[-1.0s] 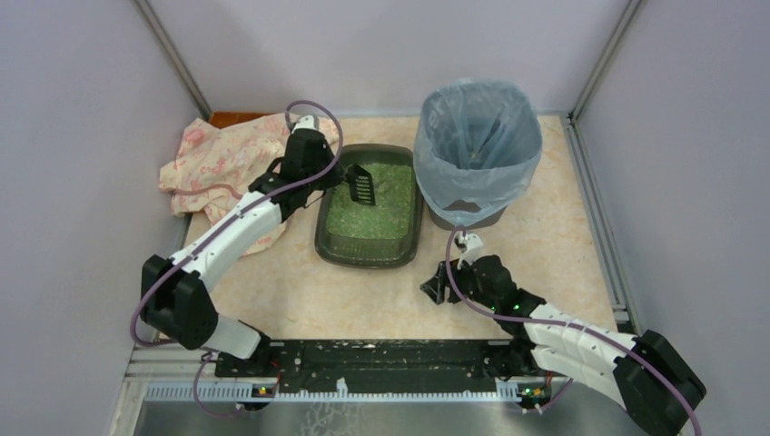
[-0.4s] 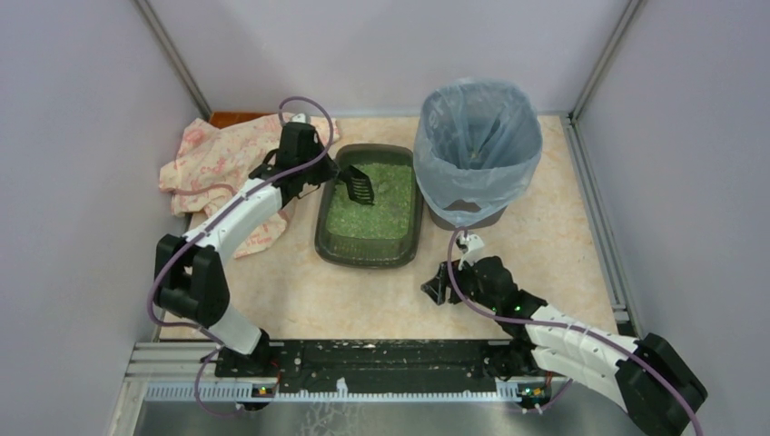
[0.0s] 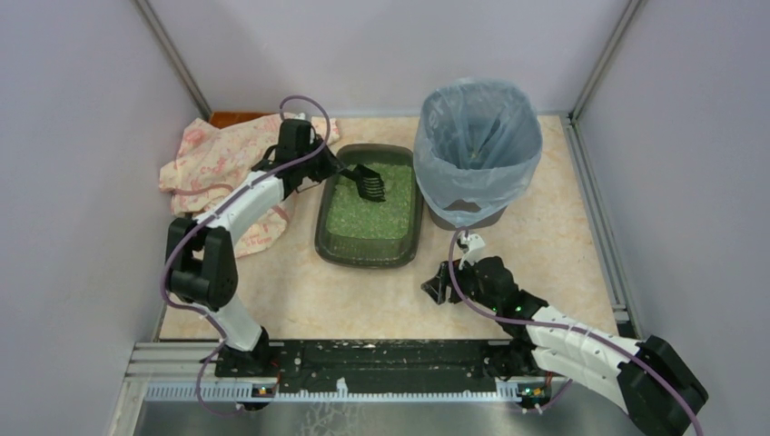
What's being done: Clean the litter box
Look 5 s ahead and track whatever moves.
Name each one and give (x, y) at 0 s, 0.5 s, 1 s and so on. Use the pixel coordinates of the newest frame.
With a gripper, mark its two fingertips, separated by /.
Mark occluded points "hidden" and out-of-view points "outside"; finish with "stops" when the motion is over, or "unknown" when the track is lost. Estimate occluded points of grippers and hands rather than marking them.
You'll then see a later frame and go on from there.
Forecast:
black slotted litter scoop: (362, 181) (367, 189) (372, 198) (366, 193) (351, 185) (352, 189) (354, 176) (385, 121) (419, 87) (461, 103) (465, 105)
green litter clump: hidden hidden (395, 202) (386, 194) (369, 183) (367, 187) (366, 174) (400, 122) (425, 85) hidden hidden
robot's left gripper: (343, 169)/(345, 167) (358, 181)/(360, 180) (351, 192)/(353, 191) (332, 185)/(333, 183) (313, 186)/(314, 184) (314, 198)/(314, 196) (310, 178)/(310, 176) (307, 103)/(307, 101) (382, 85)/(383, 83) (429, 117)/(431, 120) (440, 117)/(442, 121)

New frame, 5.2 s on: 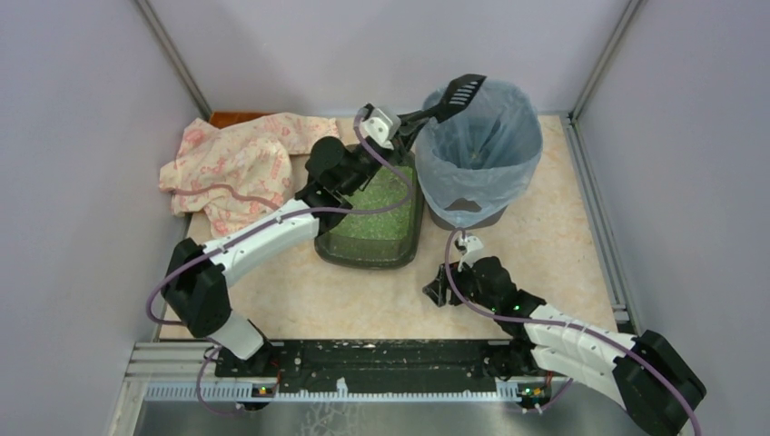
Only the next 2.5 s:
black slotted litter scoop: (452, 100) (360, 97) (359, 164) (369, 211) stops
robot's left gripper: (422, 112)/(425, 115) (313, 97)/(317, 96) (329, 179)/(332, 177) (340, 211)/(342, 209) (336, 218)/(353, 198) (294, 210)/(316, 188)

